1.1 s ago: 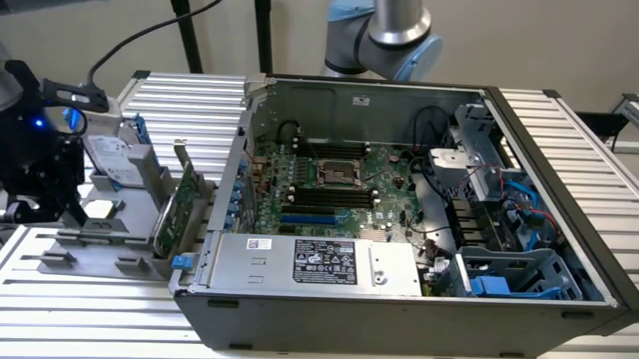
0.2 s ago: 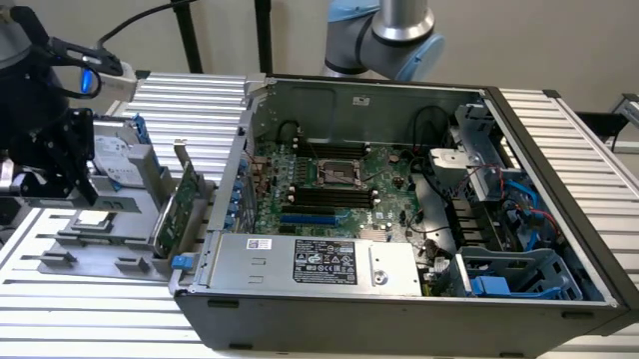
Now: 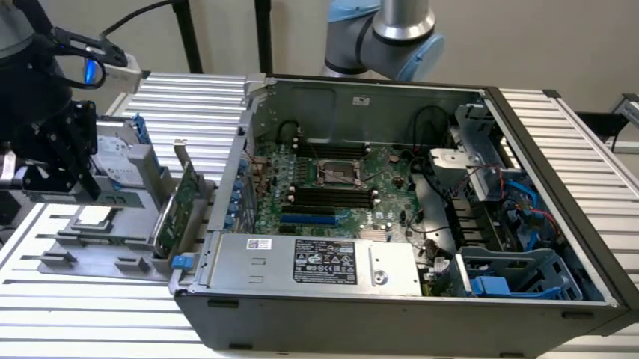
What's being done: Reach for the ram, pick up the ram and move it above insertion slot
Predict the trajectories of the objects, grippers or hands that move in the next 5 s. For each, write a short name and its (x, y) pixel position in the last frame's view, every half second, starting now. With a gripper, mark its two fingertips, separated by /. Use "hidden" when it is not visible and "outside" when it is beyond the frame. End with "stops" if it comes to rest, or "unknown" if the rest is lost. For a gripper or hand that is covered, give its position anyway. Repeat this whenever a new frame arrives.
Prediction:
green RAM stick: (84, 197) (90, 184) (104, 177) (122, 172) (142, 170) (162, 168) (183, 168) (204, 168) (226, 169) (249, 169) (269, 169)
gripper: (104, 198)/(103, 200) (116, 184)/(115, 186) (134, 176)/(133, 178) (155, 170)/(154, 173) (176, 167)/(175, 170) (198, 165)/(197, 168) (220, 165)/(219, 168) (242, 166)/(242, 168) (264, 166)/(264, 168) (285, 166)/(285, 168) (306, 166)/(306, 168)

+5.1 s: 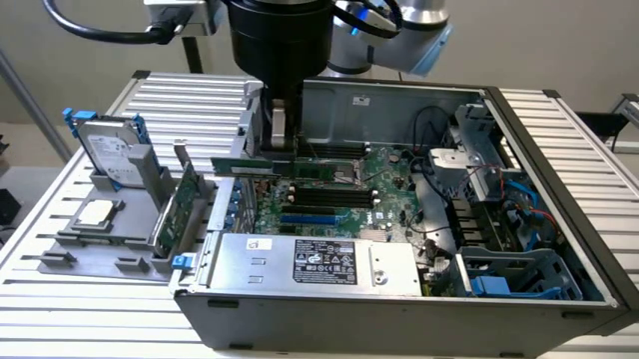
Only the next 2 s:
green RAM stick: (274, 169) (293, 164) (309, 158) (321, 151) (333, 146)
gripper: (311, 166)/(311, 168) (329, 162)/(330, 165) (341, 156)/(342, 158) (352, 149)/(353, 151) (363, 143)/(363, 145)

